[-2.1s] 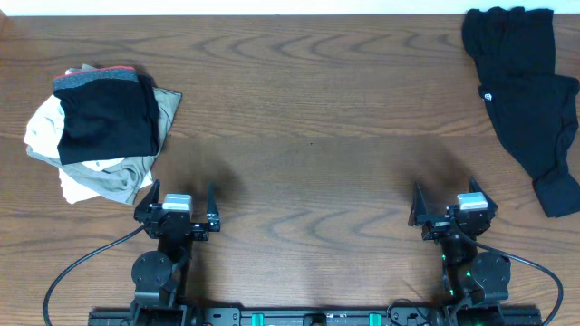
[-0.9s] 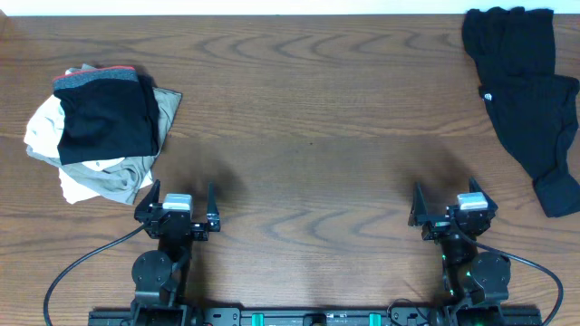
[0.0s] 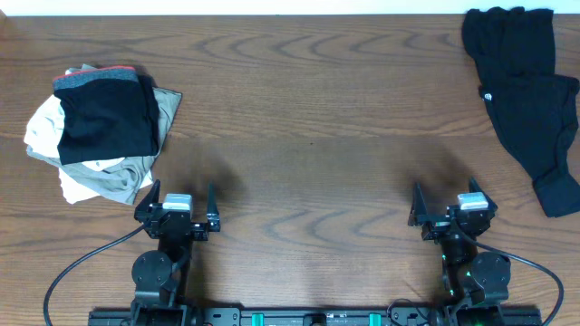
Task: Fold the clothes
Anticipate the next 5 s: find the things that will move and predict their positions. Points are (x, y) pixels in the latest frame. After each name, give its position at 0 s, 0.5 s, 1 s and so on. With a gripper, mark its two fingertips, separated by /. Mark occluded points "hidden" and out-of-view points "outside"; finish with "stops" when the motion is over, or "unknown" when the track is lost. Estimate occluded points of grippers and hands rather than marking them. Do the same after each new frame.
black t-shirt: (526, 101) (526, 101) (526, 101) (526, 101) (523, 95) (521, 87) (512, 84) (411, 144) (395, 155) stops
robot's left gripper: (162, 179)/(211, 183) (174, 182)/(220, 186) (170, 181)/(219, 186) (171, 183)/(219, 187) (171, 184)/(220, 188) (171, 184)/(220, 188) (171, 184)/(220, 188) (171, 183)/(220, 188) (174, 179)/(223, 185) (184, 177)/(230, 182) (189, 178)/(233, 181)
robot's right gripper: (416, 183)/(466, 179) (419, 184)/(469, 181) (414, 158)/(464, 157) (524, 136)/(568, 168) (568, 177)/outside (556, 189)/(560, 194) (552, 111)/(552, 111) (400, 126)/(411, 124) (439, 125)/(465, 128) (405, 168)/(433, 171) (390, 179)/(392, 179)

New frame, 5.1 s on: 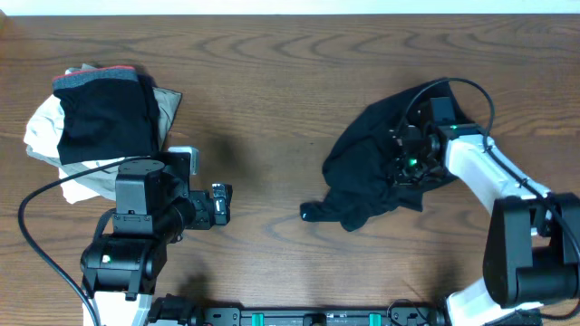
black t-shirt: (395, 156) (382, 159) (368, 168) (368, 168) (368, 168) (368, 168) (368, 168) (366, 166) (352, 171) (333, 177) (333, 177)
robot's left gripper: (189, 178)/(233, 181) (188, 177)/(233, 181) (207, 166)/(249, 175) (285, 167)/(319, 194) (302, 160)/(330, 192) (306, 162)/(330, 191) (314, 158)/(333, 181) (323, 167)/(323, 168) (298, 150)/(299, 151) (288, 157)/(301, 167) (275, 177)/(303, 201)
robot's right gripper: (386, 179)/(388, 179) (292, 161)/(312, 143) (381, 138)/(411, 134) (437, 146)/(469, 155) (442, 148)/(473, 158) (441, 149)/(473, 158) (442, 148)/(473, 158) (442, 147)/(473, 156) (434, 126)/(465, 135) (422, 136)/(451, 143) (420, 136)/(450, 143)

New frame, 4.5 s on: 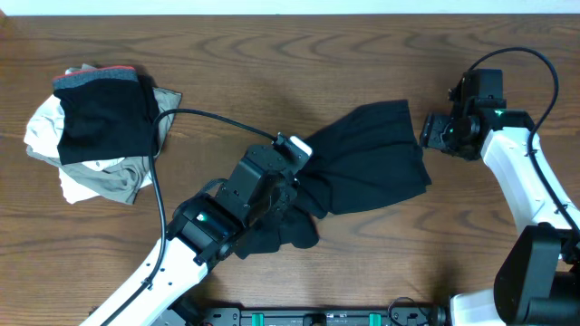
black t-shirt: (333, 177) (333, 177) (333, 177) (333, 177) (332, 175) (332, 174) (332, 174) (332, 174) (332, 174) (339, 168) (338, 167)
robot's left gripper: (288, 157)/(301, 167) (275, 177)/(303, 201) (274, 171)/(296, 189) (281, 173)/(291, 181) (275, 163)/(276, 163) (266, 154)/(267, 155) (271, 156)/(272, 156) (272, 156)/(273, 157) (272, 156)/(273, 157) (273, 149)/(274, 149) (232, 138)/(233, 138)
robot's right gripper: (422, 136)/(451, 143) (420, 136)/(450, 143) (420, 136)/(450, 144) (420, 137)/(450, 144) (420, 126)/(449, 134) (389, 105)/(416, 107) (381, 102)/(406, 103) (381, 102)/(406, 104) (395, 103)/(395, 103) (423, 90)/(423, 90) (510, 97)/(510, 97)

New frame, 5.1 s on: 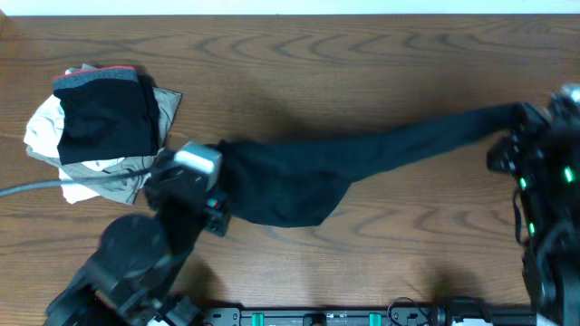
black t-shirt: (337, 167) (348, 183) (344, 156) (343, 124) (343, 106) (346, 141) (348, 150) (345, 147) (341, 142) stops
robot's left gripper: (221, 143)/(222, 143) (211, 143)/(212, 144) (259, 63)/(260, 63) outside (244, 122)/(245, 122) (246, 182)/(246, 182) (258, 212)/(259, 212) (258, 181)/(259, 181) (252, 157)/(254, 157) (254, 156)/(257, 156) (246, 155)/(269, 156)
robot's right gripper: (523, 108)/(523, 108) (523, 119)/(523, 119) (471, 88)/(471, 88) outside (512, 133)/(512, 133) (491, 180)/(491, 180) (503, 200)/(503, 200) (497, 185)/(497, 185) (481, 157)/(481, 157) (468, 148)/(474, 151) (459, 154)/(471, 159)

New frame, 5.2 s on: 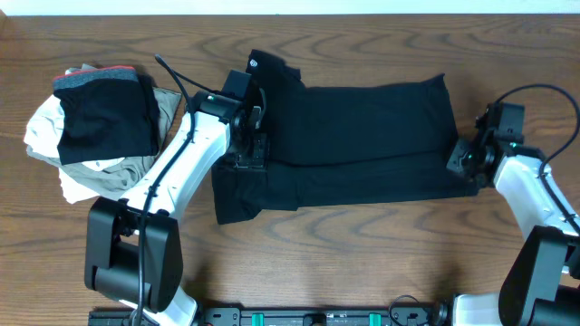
robot's left gripper: (244, 158)/(268, 160) (240, 175)/(265, 175) (243, 189)/(267, 186) (254, 187)/(256, 187) (282, 147)/(283, 147) (271, 113)/(296, 114) (274, 148)/(291, 148) (310, 162)/(310, 162) (308, 141)/(311, 142) (304, 156)/(307, 157) (303, 155)/(318, 160)
robot's right gripper: (455, 162)/(465, 167) (447, 178)/(456, 182) stops

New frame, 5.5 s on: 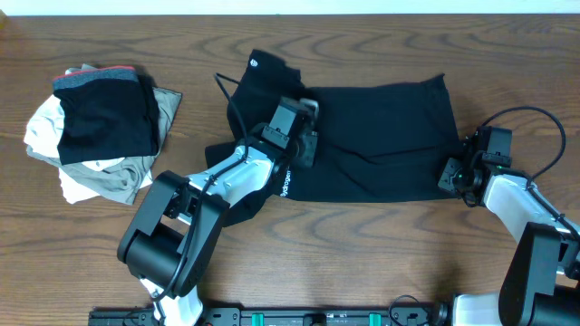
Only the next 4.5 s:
robot's left gripper: (308, 128)/(323, 133) (296, 123)/(312, 127) (291, 136)/(307, 141) (293, 115)/(309, 120) (264, 118)/(280, 121) (238, 153)/(257, 154) (236, 159)/(255, 160) (236, 161)/(255, 161) (236, 161)/(255, 161) (236, 168)/(257, 169)
robot's right gripper: (446, 178)/(457, 182) (446, 179)/(457, 183) (446, 178)/(457, 183) (446, 178)/(457, 183) (445, 178)/(458, 183) (454, 144)/(472, 151) (467, 143)/(489, 152) (458, 152)/(465, 154) (466, 134)/(466, 135) (461, 138)/(472, 143)

